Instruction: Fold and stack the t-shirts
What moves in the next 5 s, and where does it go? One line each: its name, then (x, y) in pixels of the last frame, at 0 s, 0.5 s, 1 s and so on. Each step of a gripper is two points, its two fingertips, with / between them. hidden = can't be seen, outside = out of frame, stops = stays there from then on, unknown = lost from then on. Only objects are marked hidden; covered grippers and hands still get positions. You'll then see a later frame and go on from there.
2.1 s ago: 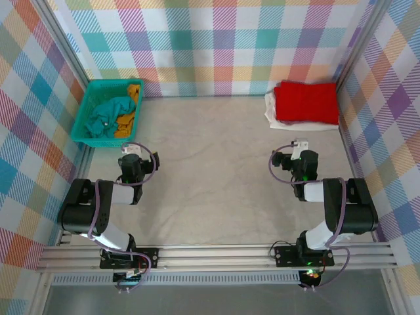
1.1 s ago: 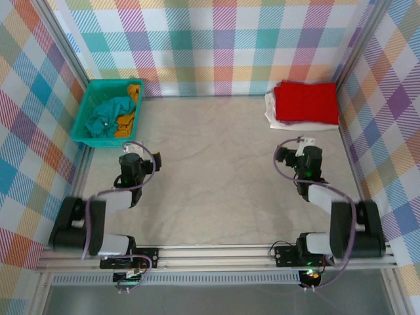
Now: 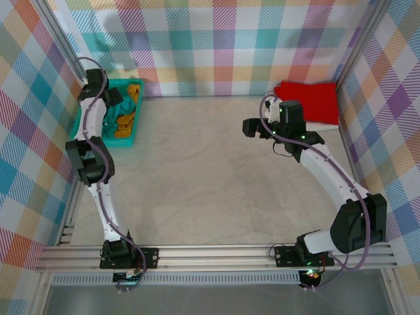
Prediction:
teal t-shirt: (109, 116) (109, 116) (120, 103) (138, 82) (187, 108) (255, 166) (255, 166) (254, 166) (251, 163) (252, 157) (251, 152)
robot's left gripper: (96, 108)/(115, 98) (118, 111)/(120, 110) (115, 97)/(115, 97) (125, 41)/(125, 41) (188, 43)/(189, 43) (208, 112)/(220, 113) (184, 170)/(196, 168) (170, 166)/(183, 161) (187, 163)/(201, 161) (207, 168)/(218, 168) (201, 163)/(201, 163)
robot's right gripper: (246, 124)/(267, 123) (248, 121)/(270, 120) (249, 120)/(270, 119) (249, 119)/(271, 118) (261, 109)/(285, 111) (267, 122)/(291, 127) (229, 147)/(247, 142) (223, 153)/(228, 150) (231, 129)/(231, 128) (246, 121)/(246, 121) (259, 119)/(259, 119)

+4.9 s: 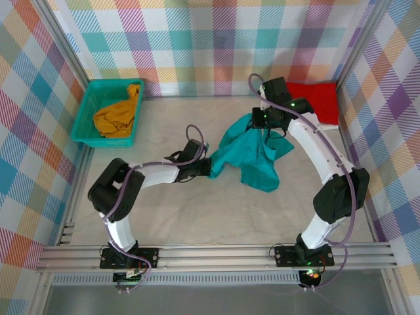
teal t-shirt: (253, 152) (243, 154) (234, 158) (233, 158) (230, 157) (223, 148) (209, 130) (212, 149) (222, 174) (224, 179) (224, 179)
robot's left gripper: (208, 166)/(208, 166) (188, 159)/(188, 159) (177, 161)/(178, 161) (178, 161)/(178, 161) (165, 161)/(165, 161) (156, 145)/(156, 145) (144, 107)/(144, 106) (127, 126)/(127, 126) (166, 116)/(171, 117) (159, 137)/(174, 138) (180, 183)/(194, 185)
robot's right gripper: (256, 121)/(257, 121) (257, 120)/(260, 121) (254, 130)/(259, 132) (243, 141)/(248, 143) (259, 137)/(259, 137) (277, 110)/(277, 110) (285, 87)/(285, 87) (302, 124)/(302, 124) (283, 130)/(287, 132) (249, 149)/(263, 153) (241, 189)/(252, 192)

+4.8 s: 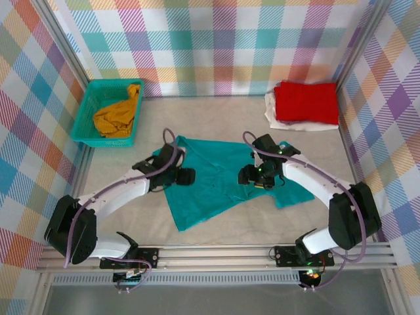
teal t-shirt: (224, 179) (224, 179) (224, 179) (224, 179) (224, 179) (227, 174) (229, 170) (229, 166) stops
robot's left gripper: (177, 173)/(191, 175) (178, 183)/(192, 185) (176, 184)/(189, 185) (176, 181)/(189, 182) (175, 181)/(189, 182) (171, 176)/(185, 176) (163, 126)/(177, 125) (166, 144)/(180, 143) (163, 154)/(176, 154) (160, 155)/(171, 155) (164, 156)/(165, 156)
robot's right gripper: (241, 182)/(255, 185) (241, 192)/(250, 195) (240, 192)/(246, 195) (242, 192)/(246, 194) (245, 189)/(245, 189) (240, 161)/(240, 161) (244, 78)/(249, 82) (245, 109)/(255, 116) (251, 143)/(261, 149) (253, 133)/(264, 139) (255, 133)/(266, 139)

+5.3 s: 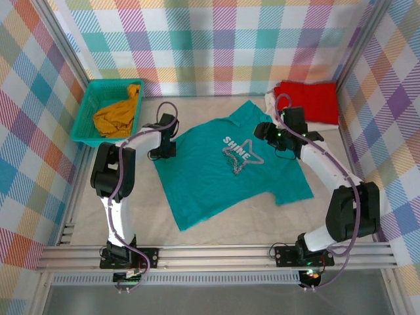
teal t-shirt: (229, 166) (229, 166) (229, 166) (228, 165) (223, 163) (222, 162) (219, 160) (214, 158) (213, 154) stops
robot's left gripper: (163, 155)/(163, 155) (159, 154)/(167, 154) (162, 157)/(167, 158) (161, 150)/(161, 150) (143, 131)/(150, 131) (159, 126)/(169, 124) (179, 179)/(185, 177) (158, 168)/(164, 165) (162, 150)/(169, 148) (136, 175)/(148, 168) (136, 197)/(148, 189)
robot's right gripper: (257, 132)/(269, 138) (258, 132)/(270, 138) (258, 134)/(271, 141) (258, 134)/(271, 141) (258, 134)/(271, 141) (254, 122)/(266, 129) (256, 130)/(257, 130) (258, 147)/(259, 147) (259, 145)/(260, 145) (261, 141)/(270, 144) (262, 171)/(272, 174)

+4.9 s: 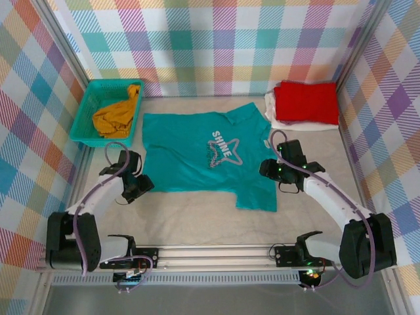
robot's left gripper: (136, 196)/(148, 188) (136, 197)/(146, 190) (137, 188)/(147, 181) (139, 188)/(144, 185) (141, 180)/(141, 180) (141, 191)/(142, 191) (142, 196)/(142, 196) stops
robot's right gripper: (262, 169)/(273, 172) (262, 171)/(272, 174) (262, 171)/(272, 174) (262, 172)/(273, 175) (271, 183)/(284, 190) (270, 202)/(281, 210) (268, 204)/(276, 210) (273, 205)/(274, 205) (280, 202)/(280, 202) (282, 198)/(282, 198) (285, 196)/(286, 196)

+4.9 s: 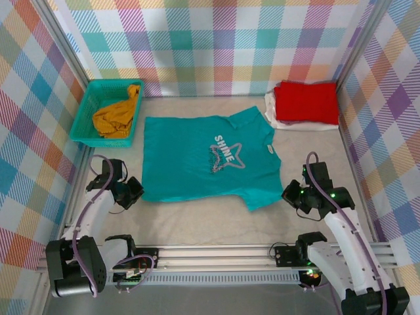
teal t-shirt: (213, 158) (213, 157) (213, 157) (213, 154) (213, 151) stops
robot's left gripper: (140, 194)/(141, 194) (141, 189)/(141, 189) (142, 186)/(142, 186) (142, 185)/(142, 185) (142, 173)/(142, 173) (144, 166)/(144, 166) (133, 150)/(141, 144) (148, 177)/(156, 173) (154, 171)/(162, 167) (154, 167)/(156, 166) (152, 169)/(157, 166)
robot's right gripper: (285, 195)/(285, 196) (284, 188)/(285, 189) (283, 182)/(283, 182) (281, 173)/(282, 174) (279, 163)/(279, 163) (275, 150)/(275, 150) (269, 127)/(279, 135) (257, 159)/(268, 165) (252, 166)/(260, 172) (255, 162)/(255, 162) (252, 167)/(259, 171)

